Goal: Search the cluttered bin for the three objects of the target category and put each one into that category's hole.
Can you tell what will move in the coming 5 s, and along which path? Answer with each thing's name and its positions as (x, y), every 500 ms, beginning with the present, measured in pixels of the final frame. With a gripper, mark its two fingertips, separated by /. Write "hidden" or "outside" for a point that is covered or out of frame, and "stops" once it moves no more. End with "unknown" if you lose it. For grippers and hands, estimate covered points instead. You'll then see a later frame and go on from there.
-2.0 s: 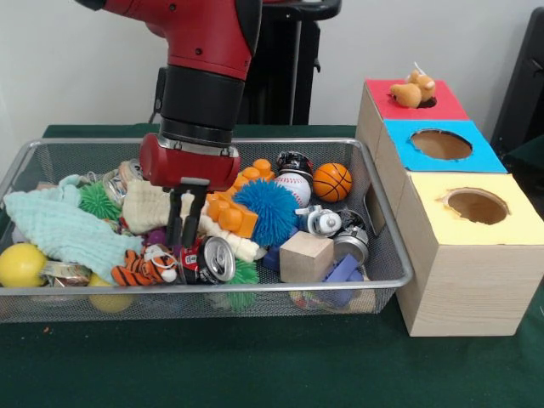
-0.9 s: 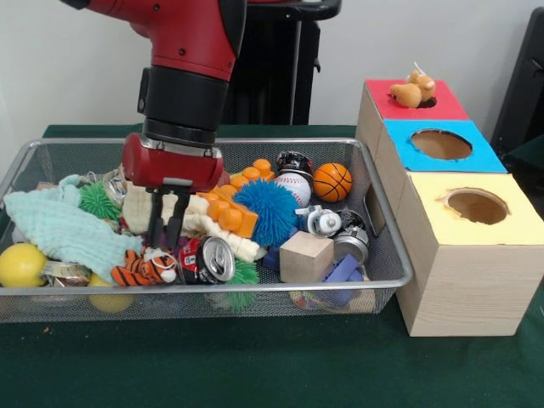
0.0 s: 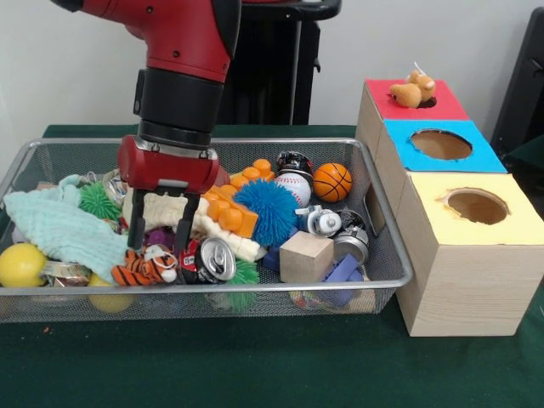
crushed black and red soda can: (207, 260) (208, 259) (213, 260) (210, 259) (212, 259) (212, 259) (214, 260) (214, 260) (216, 260) (224, 259) (225, 259)
gripper: (172, 251)/(139, 250) (176, 258)/(144, 259) (170, 263)/(169, 263) (163, 259)/(163, 259) (159, 256)/(159, 256) (160, 255)/(160, 255) (169, 255)/(142, 255) (170, 254)/(137, 254) (171, 254)/(138, 254) (185, 262)/(152, 262) (174, 263)/(174, 263)

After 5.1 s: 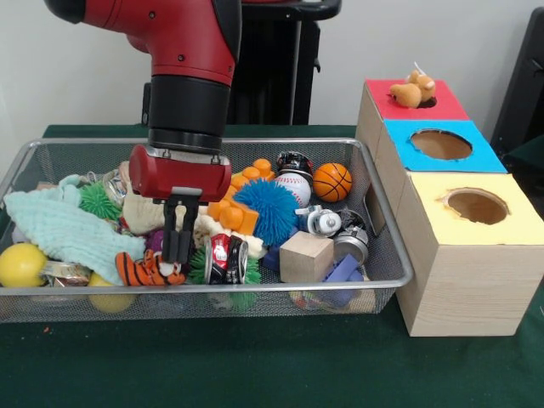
gripper: (174, 263)/(174, 263) (173, 263)/(173, 263) (172, 251)/(172, 251) (175, 233)/(174, 233) (193, 234)/(158, 234) (208, 241)/(175, 242) (217, 244)/(185, 246) (203, 243)/(169, 245) (193, 242)/(160, 243) (192, 243)/(159, 244) (183, 250)/(150, 252)

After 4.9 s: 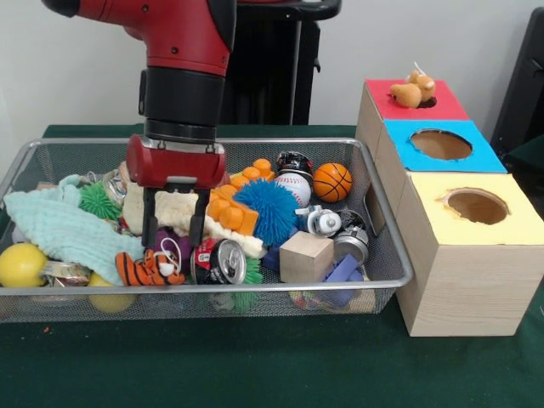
striped tiger plush: (149, 270) (146, 274) (144, 274) (148, 271) (165, 255) (192, 226) (231, 188) (276, 134) (332, 89) (387, 62) (431, 61)
gripper: (185, 248)/(153, 249) (176, 261)/(143, 263) (158, 266)/(158, 266) (158, 265)/(158, 265) (174, 241)/(174, 241) (204, 212)/(204, 212) (238, 178)/(238, 178) (285, 118)/(285, 118) (339, 72)/(339, 72) (391, 48)/(391, 48) (442, 53)/(442, 53)

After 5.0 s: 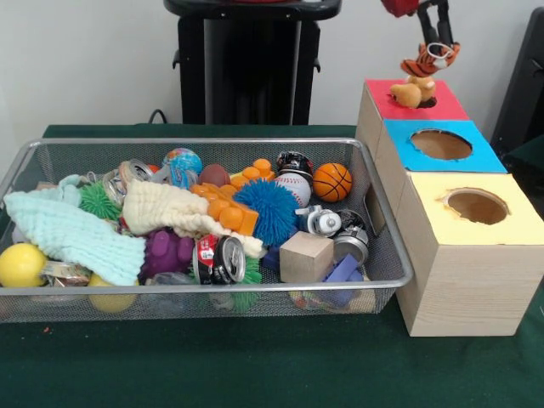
striped tiger plush: (431, 61) (439, 77) (433, 79) (429, 74) (424, 76) (418, 80) (419, 92) (421, 99) (421, 96) (419, 86) (416, 57)
gripper: (444, 54)/(444, 54) (446, 71)/(446, 71) (438, 73)/(438, 73) (437, 67)/(437, 67) (429, 70)/(429, 70) (422, 73)/(422, 73) (420, 92)/(420, 92) (425, 115)/(425, 115) (425, 114)/(425, 114) (423, 93)/(423, 93) (421, 61)/(421, 61)

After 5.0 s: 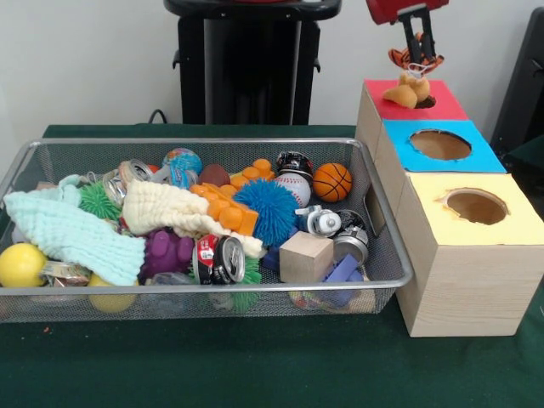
striped tiger plush: (416, 57) (418, 55) (412, 62) (405, 66) (400, 69) (400, 70) (400, 70) (400, 70) (402, 64) (400, 58) (400, 58)
gripper: (421, 59)/(421, 59) (424, 61)/(424, 61) (417, 71)/(417, 71) (407, 74)/(407, 74) (406, 77)/(406, 77) (407, 80)/(407, 80) (406, 80)/(406, 80) (406, 78)/(406, 78) (408, 66)/(408, 66) (406, 61)/(406, 61) (406, 61)/(406, 61)

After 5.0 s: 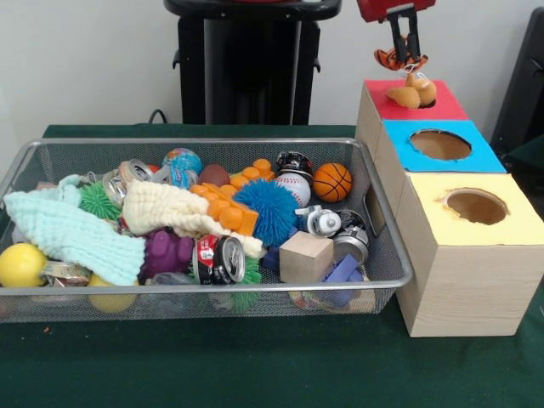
striped tiger plush: (400, 58) (400, 58) (401, 58) (401, 58) (408, 49) (407, 26) (408, 30) (414, 46) (413, 54) stops
gripper: (406, 61)/(406, 61) (407, 61)/(407, 61) (408, 62)/(408, 62) (408, 61)/(408, 61) (415, 48)/(415, 48) (412, 22)/(412, 22) (415, 34)/(415, 34) (421, 53)/(421, 53) (420, 58)/(420, 58) stops

